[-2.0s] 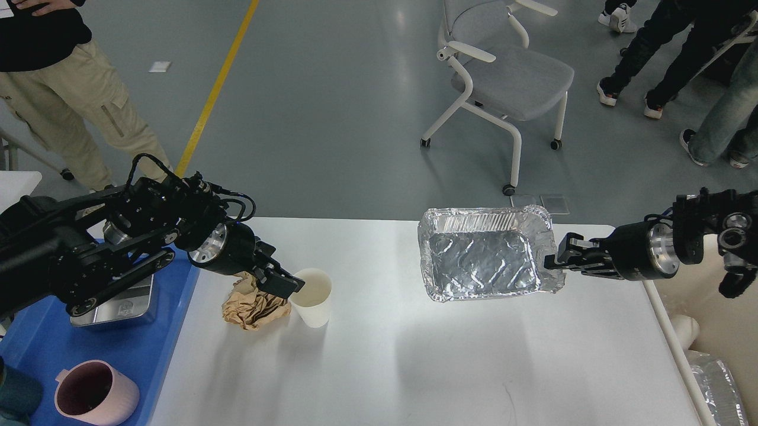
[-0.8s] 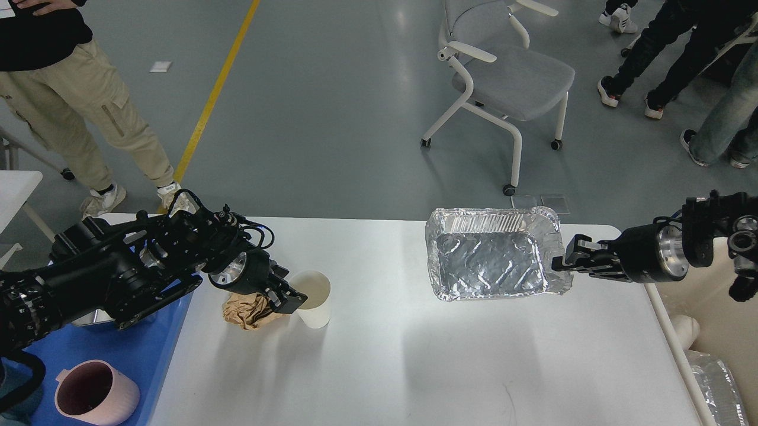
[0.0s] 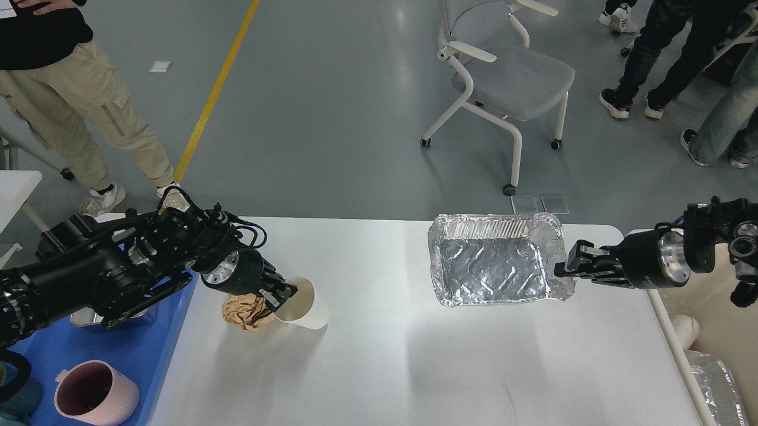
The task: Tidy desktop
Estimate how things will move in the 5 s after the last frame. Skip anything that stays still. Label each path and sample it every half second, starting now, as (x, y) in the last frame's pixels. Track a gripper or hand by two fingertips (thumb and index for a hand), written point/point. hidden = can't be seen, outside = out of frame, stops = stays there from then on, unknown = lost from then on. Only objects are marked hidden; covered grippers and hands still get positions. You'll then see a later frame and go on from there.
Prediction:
aluminium foil tray: (500, 259) (501, 265) (485, 271) (477, 271) (482, 268) (488, 269) (493, 272) (494, 272) (494, 277) stops
white paper cup: (302, 304) (277, 246) (378, 138) (486, 209) (493, 250) (485, 259) (510, 264) (513, 264) (512, 270) (513, 275) (514, 276)
robot's left gripper: (295, 288)/(295, 288) (269, 222)/(268, 222) (375, 115)/(373, 113) (503, 186)/(501, 183) (489, 245)/(487, 240) (487, 244)/(479, 227) (524, 242)/(496, 198) (501, 112)/(457, 87) (262, 101)/(227, 119) (116, 174)/(80, 202) (88, 227)/(49, 259)
robot's right gripper: (551, 268)/(551, 268) (552, 275)/(552, 275) (536, 279)/(536, 279) (526, 274)/(526, 274) (535, 272)/(535, 272) (542, 274)/(542, 274) (546, 275)/(546, 275) (547, 277)/(547, 277) (547, 281)/(547, 281) stops

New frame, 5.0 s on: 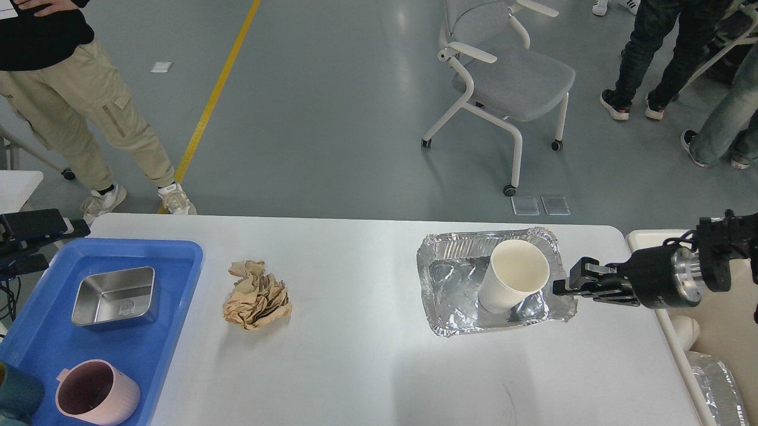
crumpled brown paper: (256, 298) (256, 298) (256, 298) (255, 298) (251, 297) (249, 285) (224, 188) (355, 177) (405, 203) (434, 227) (445, 247)
robot's left gripper: (87, 226)/(47, 258) (143, 273)/(99, 286) (249, 287)/(210, 276) (275, 284)/(244, 274) (249, 295)/(248, 294) (242, 275)/(241, 274) (224, 167)/(223, 167) (348, 169)/(346, 167) (433, 206)/(430, 202) (446, 231)/(442, 225) (471, 237)/(453, 214)

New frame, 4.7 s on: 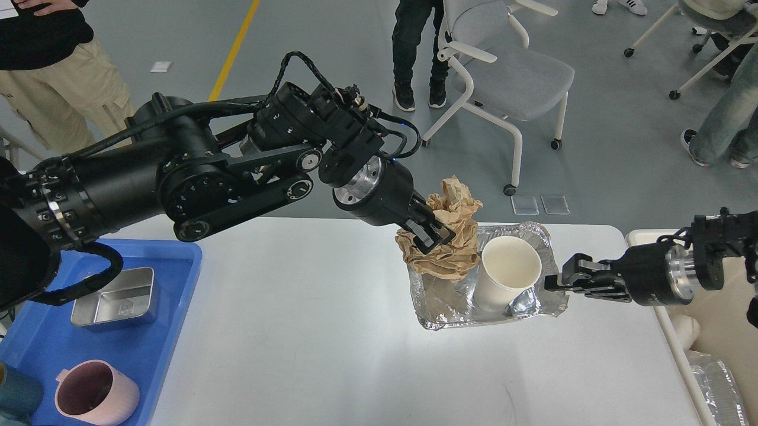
aluminium foil tray: (487, 276) (486, 278) (486, 281) (492, 284) (500, 283) (590, 276) (681, 270) (734, 277) (743, 301) (734, 346) (716, 384)
white paper cup: (507, 273) (514, 276) (520, 280) (524, 282) (532, 280) (616, 279) (700, 277) (749, 288) (757, 316) (757, 337) hidden
crumpled brown paper: (442, 232) (447, 259) (451, 285) (455, 287) (463, 285) (560, 266) (657, 247) (716, 248) (728, 275) (721, 325) (710, 378)
human hand on the right: (38, 0)/(18, 6) (38, 0)/(18, 6) (38, 0)/(17, 6) (37, 0)/(17, 6) (38, 0)/(18, 6) (37, 0)/(17, 7) (37, 0)/(17, 8) (37, 0)/(17, 8) (38, 0)/(18, 7) (46, 0)/(26, 7) (79, 0)/(61, 5)
robot's left gripper: (458, 234)/(453, 227) (483, 233)/(451, 197) (503, 215)/(465, 178) (350, 99)/(311, 107) (135, 63)/(147, 114) (32, 130)/(88, 174) (16, 144)/(82, 181) (3, 149)/(76, 182) (15, 179)/(86, 208) (40, 190)/(109, 216) (41, 190)/(109, 217)
robot's right gripper: (540, 281)/(540, 281) (539, 281)/(539, 281) (541, 282)/(541, 282) (547, 285)/(547, 285) (556, 286)/(556, 286) (594, 275)/(594, 275) (699, 299)/(699, 299) outside outside outside (747, 295)/(741, 343)

